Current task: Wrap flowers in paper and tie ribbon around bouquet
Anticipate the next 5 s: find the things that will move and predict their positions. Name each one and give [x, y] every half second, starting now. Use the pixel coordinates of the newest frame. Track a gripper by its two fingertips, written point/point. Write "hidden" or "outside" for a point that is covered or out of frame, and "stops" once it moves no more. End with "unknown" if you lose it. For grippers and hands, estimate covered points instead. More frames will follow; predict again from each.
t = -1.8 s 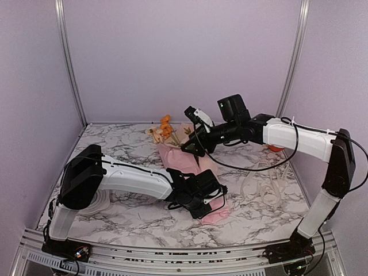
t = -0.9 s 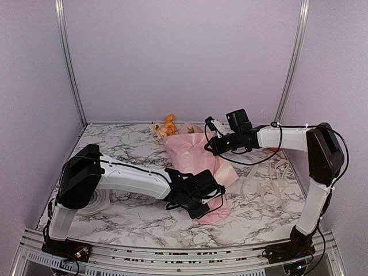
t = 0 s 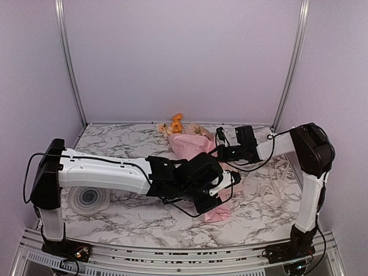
pink wrapping paper: [204, 174] [204, 175] [202, 175] [198, 172] [197, 173] [200, 173] [199, 173] [198, 173] [199, 172] [197, 170] [193, 171]
orange and cream flowers: [183, 141] [183, 141] [184, 140] [192, 137] [198, 137] [201, 137] [201, 137] [200, 137] [198, 137] [198, 137] [194, 137]
robot's left gripper: [214, 191]/[220, 204] [223, 185]/[228, 202] [211, 188]/[213, 193] [198, 191]/[198, 191] [191, 190]/[195, 195] [205, 192]/[214, 208] [185, 192]/[194, 207] [190, 200]/[190, 200] [194, 201]/[194, 201] stops
robot's right gripper: [209, 155]/[209, 155] [209, 155]/[209, 155] [209, 152]/[209, 152] [212, 147]/[212, 147] [212, 162]/[212, 162] [211, 165]/[211, 165] [211, 165]/[211, 165] [210, 158]/[215, 160] [224, 175]/[233, 177] [210, 178]/[210, 178] [190, 170]/[190, 170]

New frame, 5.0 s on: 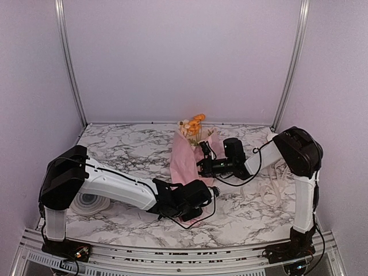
pink wrapping paper: [193, 171] [193, 172] [194, 172] [194, 172] [197, 173] [201, 173] [204, 173] [204, 173] [204, 174] [204, 178] [204, 178]
robot's left gripper: [195, 203]/[195, 203] [200, 205]/[200, 205] [201, 205]/[201, 205] [201, 205]/[201, 205] [201, 205]/[201, 205] [202, 206]/[202, 207] [208, 220]/[210, 230] [200, 194]/[201, 196] [202, 214]/[203, 218] [207, 234]/[207, 241] [217, 195]/[220, 203]
robot's right gripper: [189, 170]/[189, 170] [188, 171]/[191, 172] [202, 162]/[212, 164] [179, 139]/[195, 129] [184, 145]/[185, 145] [211, 150]/[211, 150] [210, 156]/[210, 156] [209, 156]/[209, 156] stops

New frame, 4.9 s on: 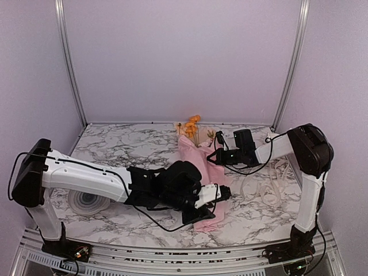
pink wrapping paper: [204, 178] [204, 178] [206, 175] [205, 175] [205, 175] [205, 175] [204, 175] [201, 176] [198, 177] [197, 177] [194, 176]
orange and cream flowers: [194, 140] [194, 140] [194, 140] [194, 140] [194, 140] [194, 140] [193, 140] [189, 140] stops
cream ribbon: [268, 183] [268, 183] [268, 183] [268, 184] [266, 187] [266, 192] [267, 195] stops
robot's left gripper: [212, 209]/[214, 218] [212, 211]/[214, 218] [211, 213]/[214, 220] [211, 213]/[214, 220] [211, 213]/[214, 220] [210, 214]/[213, 221] [210, 214]/[213, 221] [210, 214]/[213, 221] [209, 215]/[212, 221] [202, 213]/[206, 223] [231, 211]/[233, 232]
robot's right gripper: [208, 158]/[208, 158] [208, 159]/[208, 159] [233, 141]/[242, 143] [241, 189]/[251, 189] [233, 203]/[233, 203] [228, 198]/[245, 195] [211, 177]/[226, 180] [206, 180]/[219, 183] [206, 184]/[209, 185] [206, 184]/[206, 184] [205, 180]/[205, 180]

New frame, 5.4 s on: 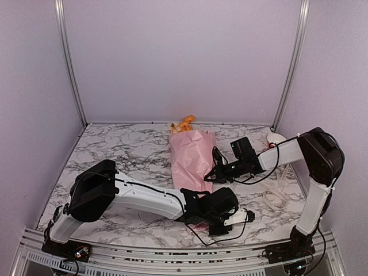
pink wrapping paper: [194, 175] [192, 174] [192, 174] [196, 179] [199, 186] [200, 187] [202, 189] [204, 190] [206, 192] stops
cream ribbon: [267, 195] [263, 198] [254, 202] [234, 201] [213, 192] [212, 189] [215, 191] [216, 194] [218, 197] stops
robot's left gripper: [230, 221]/[231, 228] [195, 247]/[195, 247] [162, 236]/[162, 236] [139, 185]/[139, 185] [124, 130]/[124, 130] [137, 101]/[137, 101] [205, 179]/[205, 179] [212, 160]/[212, 160] [211, 166]/[211, 166] stops
robot's right gripper: [205, 179]/[205, 179] [204, 173]/[204, 173] [205, 171]/[205, 172] [208, 173]/[208, 173] [212, 189]/[212, 189] [211, 190]/[211, 190] [211, 192]/[211, 192] [211, 196]/[211, 196] [220, 186]/[227, 187] [248, 180]/[261, 181] [256, 183]/[256, 183]

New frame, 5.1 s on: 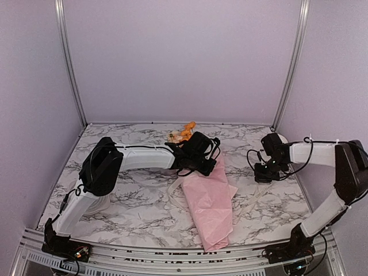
cream ribbon: [218, 198] [223, 189] [223, 183] [201, 191] [183, 198] [182, 202] [181, 206] [181, 203] [182, 201] [185, 195] [189, 188]
robot's left gripper: [211, 167]/[211, 167] [211, 167]/[211, 167] [211, 168]/[211, 168] [211, 169]/[211, 169] [210, 168]/[210, 168] [210, 168]/[210, 168] [210, 169]/[210, 169] [210, 169]/[210, 169] [209, 168]/[209, 168] [206, 156]/[206, 156] [215, 134]/[215, 134]
robot's right gripper: [258, 180]/[258, 180] [272, 117]/[272, 117] [207, 173]/[207, 173] [178, 211]/[178, 211] [171, 214]/[175, 189] [203, 221]/[213, 203] [223, 215]/[223, 214] [213, 176]/[213, 176] [202, 190]/[206, 186] [204, 194]/[206, 192] [204, 193]/[205, 192]

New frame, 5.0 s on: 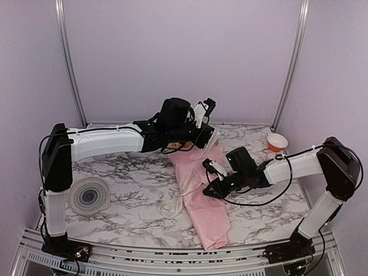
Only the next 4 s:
cream ribbon: [189, 187] [197, 200] [199, 207] [196, 205] [195, 206] [195, 207] [196, 208] [199, 205] [199, 202]
robot's left gripper: [216, 133]/[216, 133] [236, 185]/[236, 185] [224, 198]/[225, 215] [210, 184]/[212, 209] [208, 173]/[210, 201] [189, 185]/[194, 207] [191, 198]/[193, 217] [193, 207]/[193, 211] [189, 193]/[189, 193]

